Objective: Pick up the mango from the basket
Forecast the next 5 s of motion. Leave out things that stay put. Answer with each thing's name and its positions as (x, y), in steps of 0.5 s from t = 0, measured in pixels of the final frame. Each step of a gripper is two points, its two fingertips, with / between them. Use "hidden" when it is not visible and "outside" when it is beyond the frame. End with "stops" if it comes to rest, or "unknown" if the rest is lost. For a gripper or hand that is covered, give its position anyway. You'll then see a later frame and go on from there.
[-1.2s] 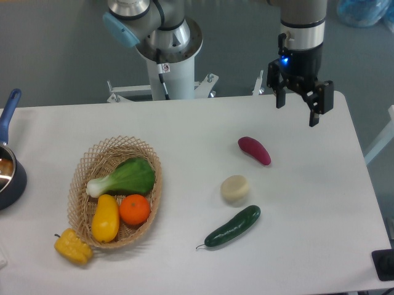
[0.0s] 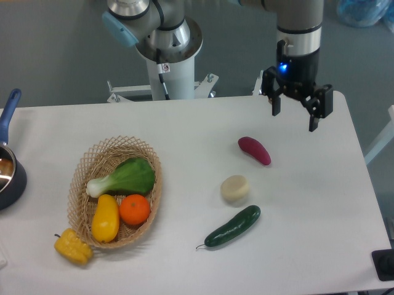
gripper: (316, 122)/(282, 110) (293, 163)/(255, 154) (228, 195)/(190, 185) (174, 208)/(138, 197) (130, 222)/(96, 209) (127, 223)/(95, 210) (128, 222)/(95, 212) (134, 228)/(102, 218) (130, 230)/(99, 219) (129, 229)/(105, 221) (121, 228)/(107, 223)

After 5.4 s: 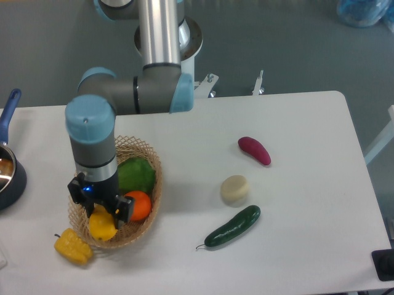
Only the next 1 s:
yellow mango: (103, 218) (140, 228) (162, 232)
gripper: (119, 223)/(103, 218) (168, 235)/(150, 230) (183, 239)/(166, 233)

